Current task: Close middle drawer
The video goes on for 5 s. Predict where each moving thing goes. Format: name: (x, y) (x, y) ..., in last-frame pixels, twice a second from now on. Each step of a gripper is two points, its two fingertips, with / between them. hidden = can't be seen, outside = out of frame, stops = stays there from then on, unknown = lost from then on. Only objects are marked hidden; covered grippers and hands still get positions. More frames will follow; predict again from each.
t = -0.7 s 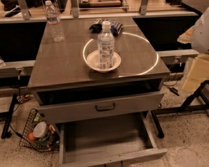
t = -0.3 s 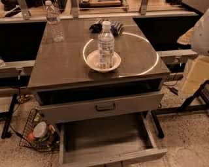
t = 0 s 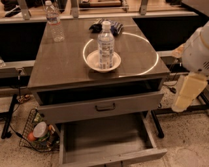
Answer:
grey wooden drawer with black handle: (106, 140) (106, 140) (106, 140) (106, 140) (106, 140) (106, 140) (106, 140) (106, 140) (106, 140) (106, 139) (105, 135)
robot gripper with yellow fingers: (172, 54)/(177, 110) (152, 84)/(159, 138) (140, 105)/(148, 154) (134, 116)/(142, 162) (133, 120)/(141, 164) (133, 121)/(141, 162) (133, 124)/(140, 162) (132, 128)/(140, 163) (132, 132)/(139, 162) (131, 139)/(137, 159) (130, 139)/(133, 151)

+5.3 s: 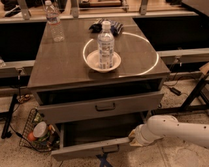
grey wooden drawer with black handle: (104, 130) (104, 131) (104, 132) (104, 132) (104, 132) (104, 132) (104, 132) (104, 132) (103, 128) (102, 123) (101, 117)
robot gripper with yellow fingers: (129, 136)/(130, 144) (129, 137)/(130, 145) (128, 138)/(129, 146) (129, 138)/(130, 149) (134, 136)/(136, 154) (138, 137)/(139, 156) (139, 144)/(139, 149) (138, 145)/(139, 149) (135, 141)/(136, 145) (129, 134)/(130, 138) (124, 128)/(124, 132)

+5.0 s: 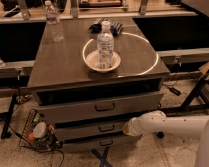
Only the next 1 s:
robot gripper with yellow fingers: (124, 128)/(124, 132) (125, 126)/(125, 130) (125, 124)/(126, 128)

